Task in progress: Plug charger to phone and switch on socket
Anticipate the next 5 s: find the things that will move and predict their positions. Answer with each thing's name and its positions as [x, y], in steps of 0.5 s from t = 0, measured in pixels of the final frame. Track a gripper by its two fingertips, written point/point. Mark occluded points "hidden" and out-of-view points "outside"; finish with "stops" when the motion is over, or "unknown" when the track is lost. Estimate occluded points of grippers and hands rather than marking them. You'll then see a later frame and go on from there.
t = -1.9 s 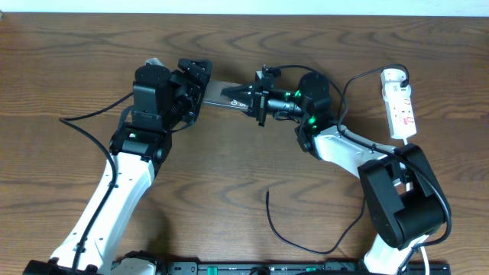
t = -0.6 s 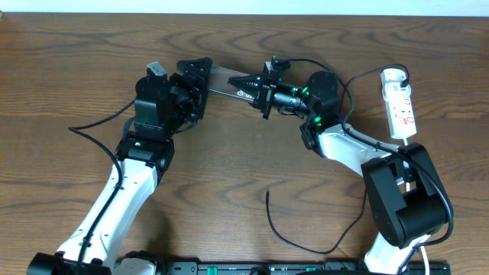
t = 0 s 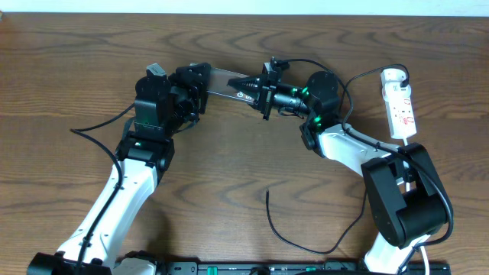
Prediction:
Galaxy smartphone: [222, 82] [220, 84] [208, 82] [194, 80] [183, 84] [180, 96] [178, 106] [178, 112] [154, 110] [135, 108] [135, 108]
robot's left gripper: [208, 81]/[209, 65] [208, 73]/[208, 72] [208, 74]/[208, 73] [202, 73]/[202, 72] [164, 62]/[164, 61] [174, 76]/[174, 76] [175, 86]/[175, 85] [177, 92]/[177, 92] [134, 87]/[134, 86] stops
robot's right gripper: [230, 84]/[230, 85] [228, 86]/[228, 86] [228, 78]/[227, 93] [231, 70]/[227, 102] [248, 74]/[247, 101] [247, 100]/[255, 121] [268, 116]/[299, 130] [268, 161]/[304, 167] [260, 188]/[294, 192] [260, 208]/[288, 210] [261, 202]/[283, 204]

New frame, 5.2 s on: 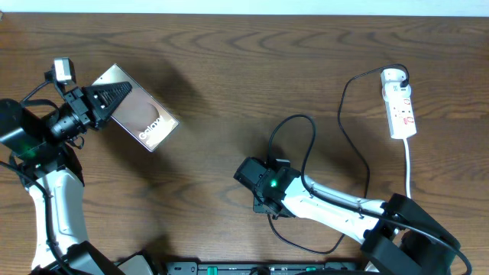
black charger cable: [368, 172] [370, 172] [374, 172] [375, 172] [376, 172] [375, 172] [374, 171] [377, 171] stops
robot's right gripper: [264, 202]/[281, 204] [274, 204]/[274, 204] [285, 221]/[285, 221] [282, 230]/[287, 230] [277, 227]/[282, 227] [271, 221]/[278, 221] [277, 221]/[278, 221] [280, 223]/[292, 224] [282, 219]/[294, 220] [291, 218]/[291, 218] [290, 221]/[291, 221]

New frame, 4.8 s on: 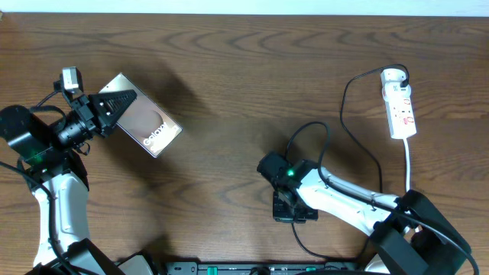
Galaxy smartphone: [140, 115] [140, 115] [140, 115] [155, 116] [170, 118] [185, 120] [187, 120] [190, 121] [190, 120] [193, 121] [194, 121]
black charger cable: [379, 170] [379, 170] [365, 162] [356, 156] [346, 151] [336, 145] stops
robot's left gripper: [135, 95]/[135, 94] [135, 95]/[135, 94] [135, 95]/[135, 94] [140, 95]/[140, 94] [171, 97]/[171, 97] [189, 100]/[189, 100] [192, 101]/[192, 101] [195, 101]/[196, 101] [195, 101]/[196, 102] [201, 103]/[201, 104] [201, 103]/[202, 103]
robot's right gripper: [290, 219]/[292, 219] [290, 222]/[290, 222] [265, 185]/[265, 185] [232, 173]/[232, 173] [223, 189]/[223, 189] [220, 179]/[220, 179] [218, 173]/[218, 173] stops

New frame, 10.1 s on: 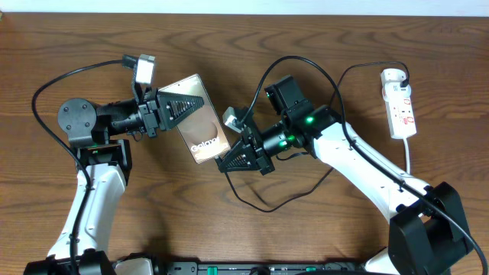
Galaxy smartphone: [195, 118] [196, 118] [196, 117] [197, 116] [198, 114] [201, 116] [197, 117] [186, 115] [169, 111] [152, 107] [152, 107]
black charger cable: [337, 143] [337, 143] [337, 142] [337, 142] [337, 142] [338, 142] [338, 142] [338, 143] [344, 145] [365, 148] [376, 154]
robot's left gripper: [203, 101]/[203, 102] [205, 101]/[205, 102] [206, 100]/[206, 101] [206, 99]/[206, 100] [206, 98]/[206, 98] [218, 104]/[218, 105] [218, 106]/[218, 107] [204, 100]/[204, 101] [172, 88]/[172, 89] [161, 86]/[162, 86] [161, 85]/[161, 85]
robot's right gripper: [220, 167]/[220, 167] [220, 166]/[220, 166] [220, 165]/[220, 165] [220, 165]/[220, 165] [219, 164]/[219, 164] [219, 163]/[219, 163] [219, 163]/[219, 163] [220, 166]/[220, 166] [231, 160]/[231, 160] [275, 170]/[275, 170] [290, 198]/[290, 198]

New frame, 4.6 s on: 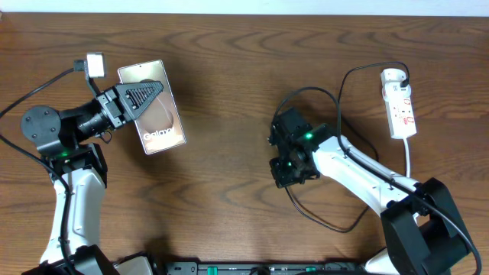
black charger cable: [373, 150] [377, 156] [380, 159] stops
robot's right gripper: [281, 180]/[281, 180] [293, 203]/[293, 203] [288, 214]/[294, 214] [294, 217]/[296, 218] [303, 222]/[305, 222] [281, 213]/[309, 221] [275, 212]/[309, 219] [278, 198]/[311, 190] [282, 199]/[312, 190] [282, 211]/[311, 201] [285, 219]/[310, 210]

